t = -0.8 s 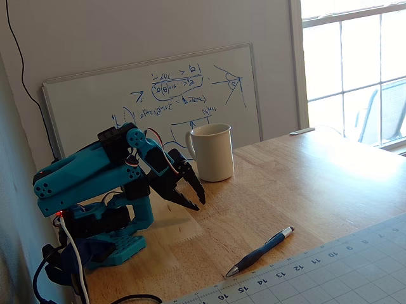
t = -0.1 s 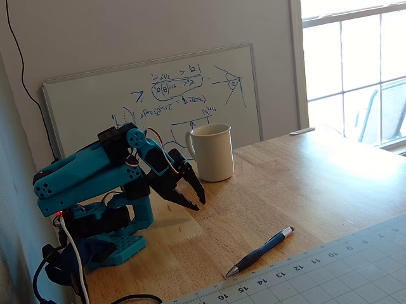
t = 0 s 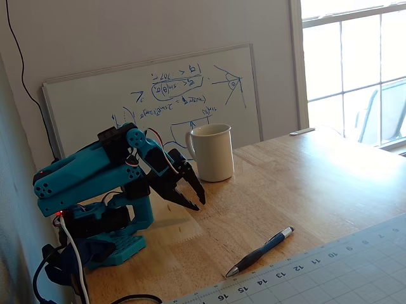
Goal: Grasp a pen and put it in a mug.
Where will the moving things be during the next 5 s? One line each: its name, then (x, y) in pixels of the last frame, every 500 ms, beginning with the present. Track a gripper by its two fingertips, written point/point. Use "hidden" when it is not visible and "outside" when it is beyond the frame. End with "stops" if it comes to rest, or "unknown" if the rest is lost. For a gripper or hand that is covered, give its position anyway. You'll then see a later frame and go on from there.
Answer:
blue pen: (260, 252) (260, 252) (260, 252) (260, 252) (260, 252) (260, 252) (260, 252) (261, 251) (269, 219) (274, 176) (259, 119)
black gripper: (198, 210)/(204, 204) (204, 201)/(210, 195) (209, 196)/(220, 191) (222, 211)/(245, 209) (245, 225)/(272, 229) (263, 237)/(290, 244) (258, 248)/(284, 258) (262, 248)/(273, 252) (268, 216)/(278, 218) (272, 177)/(281, 176) (256, 120)/(263, 116)

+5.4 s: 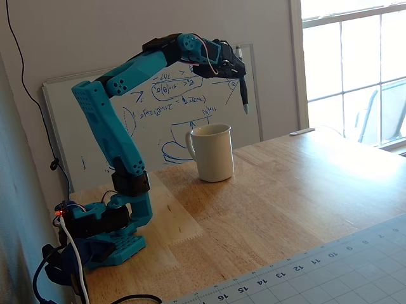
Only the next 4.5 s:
blue pen: (242, 80) (227, 86) (211, 91) (195, 97) (205, 118) (216, 138) (215, 143) stops
black gripper: (240, 77)/(245, 73) (224, 82)/(229, 78) (208, 87)/(214, 83) (192, 92)/(198, 87) (197, 106)/(207, 100) (201, 120)/(217, 112) (203, 135)/(217, 124) (203, 151)/(214, 136) (198, 177)/(208, 165) (199, 197)/(205, 189)

